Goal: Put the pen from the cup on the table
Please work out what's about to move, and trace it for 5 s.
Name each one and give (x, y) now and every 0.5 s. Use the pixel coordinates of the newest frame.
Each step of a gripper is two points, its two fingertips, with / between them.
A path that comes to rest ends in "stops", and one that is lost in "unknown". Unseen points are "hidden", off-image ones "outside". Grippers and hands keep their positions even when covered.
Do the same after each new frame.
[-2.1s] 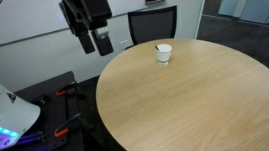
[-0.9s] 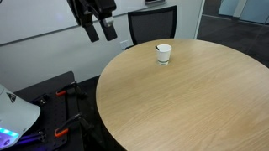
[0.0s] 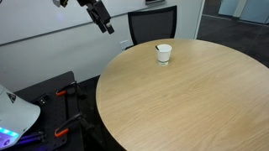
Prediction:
gripper: (113, 32)/(105, 31) (122, 32)/(115, 30) (122, 33)/(116, 30) (130, 37)/(123, 34) (139, 40)/(133, 36) (149, 40)/(143, 35) (153, 44)/(147, 39) (157, 47)/(151, 41) (159, 50)/(154, 45) (158, 50)/(155, 47) (159, 50)/(156, 47)

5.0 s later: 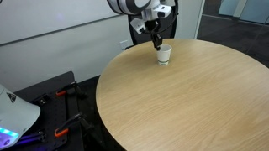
dark pen: (161, 55) (161, 55) (162, 52) (161, 45) (160, 36) (167, 33) (174, 46) (174, 68) (171, 81) (170, 85) (169, 89)
gripper: (159, 50)/(156, 47) (158, 49)/(157, 48) (158, 46)/(158, 46) (158, 39)/(157, 38) (156, 29)/(155, 29) (157, 22)/(156, 21) (167, 34)/(167, 34) (165, 59)/(165, 58) (165, 74)/(165, 73) (167, 77)/(168, 74) (173, 71)/(174, 62)

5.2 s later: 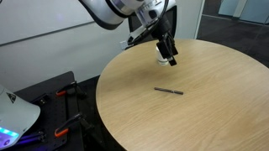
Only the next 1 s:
gripper: (174, 64)/(175, 54) (164, 50)/(167, 41) (155, 40)/(159, 32)

